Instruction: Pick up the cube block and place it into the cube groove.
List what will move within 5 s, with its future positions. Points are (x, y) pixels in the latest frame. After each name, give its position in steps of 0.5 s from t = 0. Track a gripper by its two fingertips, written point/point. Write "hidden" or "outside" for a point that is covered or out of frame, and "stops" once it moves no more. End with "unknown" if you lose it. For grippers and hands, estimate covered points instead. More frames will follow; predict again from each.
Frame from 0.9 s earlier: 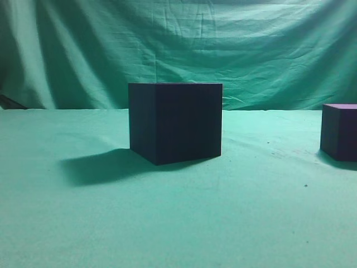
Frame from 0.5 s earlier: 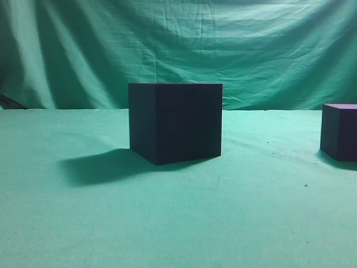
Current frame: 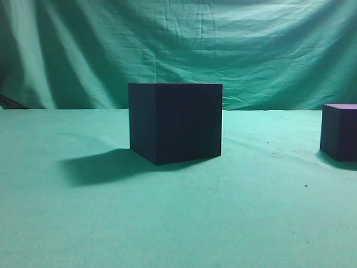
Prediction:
small purple cube: (350, 132) (350, 132) (350, 132) (350, 132) (349, 132) (348, 132) (327, 100) (257, 28) (184, 38) (178, 59) (182, 65)
robot gripper: outside outside outside outside outside outside (301, 95)/(340, 93) (229, 25)/(279, 24) (155, 34)/(204, 33) (150, 55)/(197, 52) (153, 61)/(200, 58)

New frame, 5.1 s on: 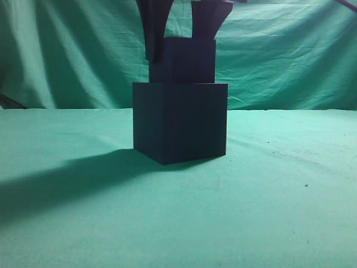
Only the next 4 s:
small purple cube: (182, 66) (181, 87) hidden hidden hidden hidden hidden hidden hidden
robot gripper: (153, 62)/(201, 59) (150, 78)/(197, 75) outside outside outside outside outside outside outside

